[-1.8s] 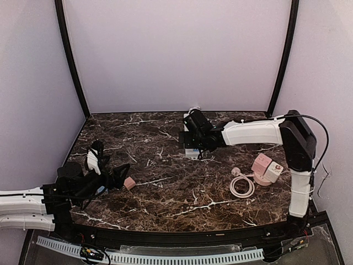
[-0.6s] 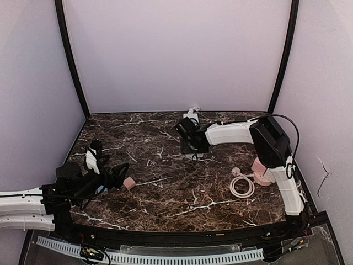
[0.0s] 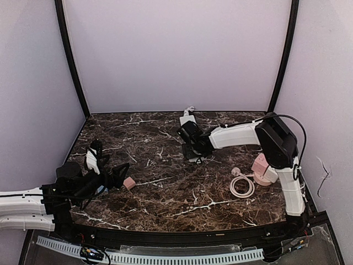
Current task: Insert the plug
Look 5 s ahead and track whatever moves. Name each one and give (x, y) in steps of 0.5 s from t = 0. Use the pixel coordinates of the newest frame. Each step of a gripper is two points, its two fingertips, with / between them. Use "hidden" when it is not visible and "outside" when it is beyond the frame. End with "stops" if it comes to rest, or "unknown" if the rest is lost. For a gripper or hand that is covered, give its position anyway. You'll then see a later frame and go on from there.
white power strip: (192, 139) (185, 154) (178, 172) (179, 186) (182, 191) stops
robot's left gripper: (109, 156)/(128, 164) (109, 157)/(129, 164) (109, 157)/(129, 164) (110, 157)/(129, 165) (110, 157)/(129, 165) (110, 157)/(129, 165) (111, 161)/(131, 167) (116, 162)/(134, 165) (131, 175)/(146, 184) (123, 180)/(134, 190) (124, 183)/(133, 190)
robot's right gripper: (188, 152)/(204, 149) (185, 170)/(200, 161) (187, 190)/(200, 177) (192, 207)/(204, 192) (193, 213)/(207, 198) (201, 215)/(218, 197) (200, 190)/(220, 174) (202, 179)/(222, 166) (201, 190)/(220, 176) (201, 193)/(218, 178) (201, 195)/(218, 180)

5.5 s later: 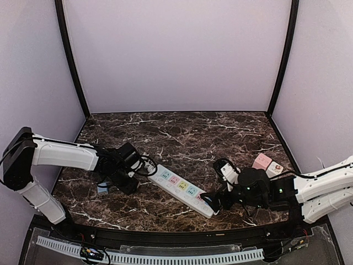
pink plug: hidden hidden (154, 170) (166, 169) (175, 171) (177, 178) (179, 186) (179, 188) stops
robot's left gripper: (127, 185)/(134, 191) (133, 181)/(140, 186) (147, 173)/(154, 179) (161, 171)/(167, 179) (169, 172)/(174, 181) (174, 177)/(177, 187) (176, 184)/(179, 195) stops
robot's right gripper: (201, 195)/(218, 180) (201, 192)/(219, 179) (201, 185)/(219, 174) (204, 182)/(220, 175) (199, 182)/(214, 177) (186, 186)/(203, 185) (173, 182)/(191, 184) (172, 188)/(188, 189) (174, 191)/(185, 192) (175, 192)/(184, 192) (177, 192)/(182, 193)

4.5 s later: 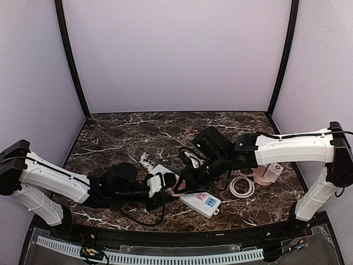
pink plug: (179, 189) (179, 189) (180, 189) (187, 181) (195, 177) (202, 185) (206, 191) (206, 193) (204, 193) stops
robot's left gripper: (176, 187)/(178, 198) (175, 186)/(178, 197) (173, 180)/(179, 205) (166, 176)/(174, 202) (151, 165)/(165, 189) (137, 158)/(155, 178) (124, 152)/(144, 164) stops
robot's right gripper: (175, 192)/(184, 192) (177, 192)/(182, 193) (177, 191)/(183, 192) (183, 185)/(189, 184) (194, 181)/(199, 178) (203, 189)/(207, 184) (206, 196)/(209, 191) (206, 196)/(209, 191) (205, 197)/(208, 192) stops

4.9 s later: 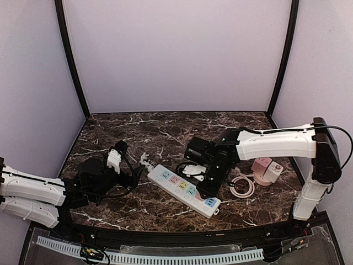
robot's left gripper: (124, 154)/(144, 166) (124, 154)/(144, 166) (124, 154)/(144, 166) (123, 153)/(144, 165) (123, 153)/(143, 165) (123, 153)/(143, 165) (123, 153)/(143, 165) (123, 153)/(143, 165) (121, 153)/(142, 164) (105, 165)/(127, 167) (93, 177)/(114, 173)
robot's right gripper: (203, 198)/(206, 192) (203, 198)/(206, 193) (202, 198)/(205, 192) (202, 198)/(205, 193) (201, 198)/(204, 193) (200, 199)/(204, 194) (200, 200)/(203, 194) (194, 203)/(206, 186) (191, 180)/(209, 163) (198, 184)/(217, 169) (200, 183)/(218, 168)

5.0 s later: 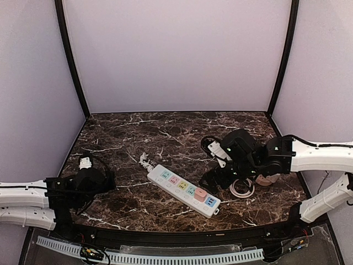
blue plug: hidden hidden hidden hidden hidden hidden hidden hidden (138, 184) (142, 179) (149, 175)
robot's left gripper: (93, 177)/(113, 173) (92, 186)/(110, 183) (93, 190)/(110, 188) (99, 189)/(111, 188) (112, 186)/(121, 186) (122, 185)/(132, 187) (122, 187)/(132, 189) (124, 186)/(133, 188) (131, 186)/(139, 190) (140, 178)/(147, 183) (147, 171)/(154, 178)
robot's right gripper: (200, 183)/(218, 168) (198, 185)/(216, 169) (198, 186)/(215, 170) (198, 188)/(215, 172) (199, 189)/(216, 173) (200, 189)/(217, 173) (200, 190)/(217, 174) (201, 190)/(217, 174) (199, 189)/(216, 174) (193, 186)/(210, 172) (186, 183)/(203, 171)

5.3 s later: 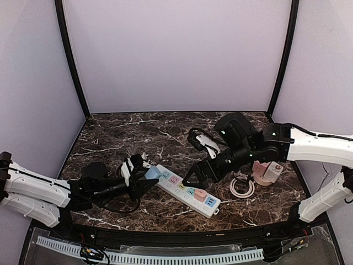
blue plug: (153, 173) (155, 180) (160, 184) (161, 186) (162, 186) (164, 185) (165, 185) (167, 186) (167, 187) (170, 184) (177, 170)
robot's left gripper: (152, 171)/(157, 180) (155, 177)/(159, 188) (160, 181)/(163, 191) (161, 183)/(164, 194) (162, 184)/(166, 195) (164, 182)/(167, 193) (166, 181)/(169, 192) (167, 181)/(171, 192) (167, 182)/(172, 194) (161, 170)/(172, 196) (147, 164)/(160, 189)
robot's right gripper: (184, 183)/(200, 173) (178, 180)/(196, 174) (171, 180)/(187, 179) (163, 186)/(177, 187) (160, 187)/(172, 189) (158, 189)/(168, 191) (158, 188)/(167, 190) (161, 189)/(168, 191) (163, 191)/(168, 192) (165, 191)/(170, 192) (172, 176)/(178, 174)

